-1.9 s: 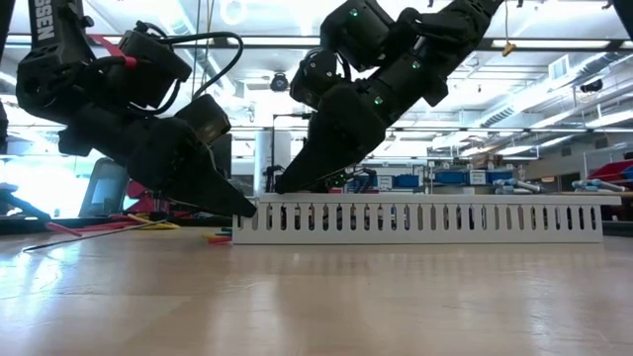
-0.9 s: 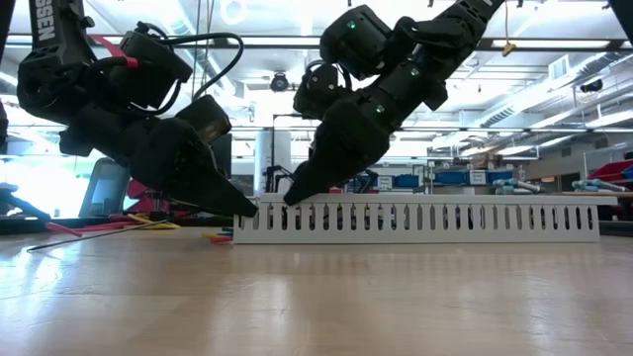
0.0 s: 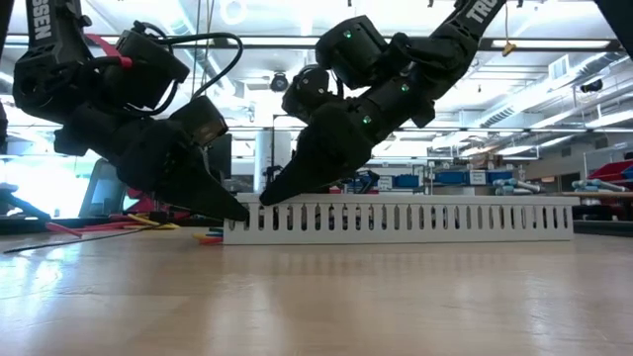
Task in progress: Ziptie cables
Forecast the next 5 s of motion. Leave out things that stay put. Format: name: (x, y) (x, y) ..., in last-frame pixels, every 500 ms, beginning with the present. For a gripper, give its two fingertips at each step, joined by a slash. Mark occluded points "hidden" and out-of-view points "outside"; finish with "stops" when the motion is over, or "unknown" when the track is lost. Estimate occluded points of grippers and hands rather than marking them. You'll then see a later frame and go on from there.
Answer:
white slotted cable duct: (400, 221) (397, 217) (398, 216) (402, 218) (404, 219) (403, 219) (401, 204) (402, 201) (405, 213) (407, 219) (407, 221)
white duct cover: (409, 199) (407, 196) (407, 196) (410, 197) (411, 198) (411, 198) (405, 181) (402, 178) (404, 191) (404, 197) (404, 199)
long black zip tie: (113, 235) (107, 236) (106, 234) (118, 232) (131, 235) (133, 234) (129, 233) (129, 232) (133, 230) (131, 229) (127, 228)
robot's left gripper: (255, 222)/(249, 218) (256, 222)/(250, 216) (258, 221)/(252, 211) (242, 228)/(235, 218) (239, 232)/(234, 227) (242, 229)/(238, 225) stops
robot's right gripper: (261, 197)/(262, 200) (257, 194)/(259, 198) (255, 190)/(258, 194) (264, 198)/(266, 202) (263, 197)/(266, 202) (263, 197)/(266, 202) (255, 187)/(258, 192) (247, 189)/(251, 194) (246, 186)/(250, 192) (249, 189)/(252, 194) (250, 189)/(253, 196)

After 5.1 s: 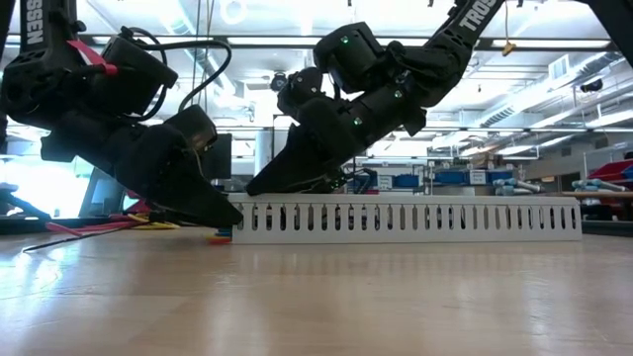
robot's left gripper: (243, 230)/(240, 221) (244, 206)/(240, 194) (235, 143)/(232, 134) (230, 121)/(229, 121) (198, 108)/(198, 108) (195, 115)/(195, 115) (196, 113)/(196, 113) (195, 105)/(195, 105) (173, 96)/(173, 96) (163, 88)/(163, 88) (165, 95)/(165, 95)
robot's right gripper: (250, 189)/(254, 196) (302, 136)/(304, 151) (332, 159)/(331, 161) (350, 174)/(350, 174) (387, 149)/(387, 149) (430, 137)/(430, 137) (454, 133)/(454, 133) (466, 138)/(466, 138) (490, 111)/(490, 111) stops

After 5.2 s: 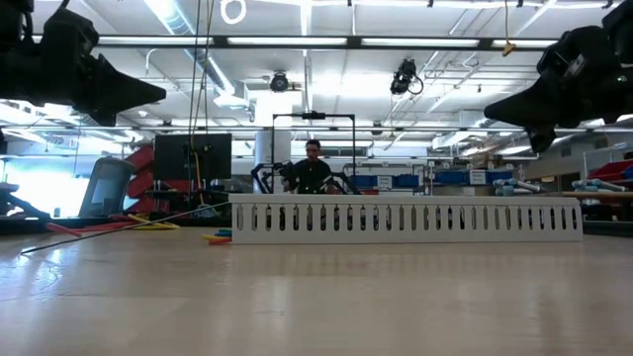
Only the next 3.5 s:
robot's right gripper: (488, 113)/(488, 113) (483, 97)/(483, 97) stops

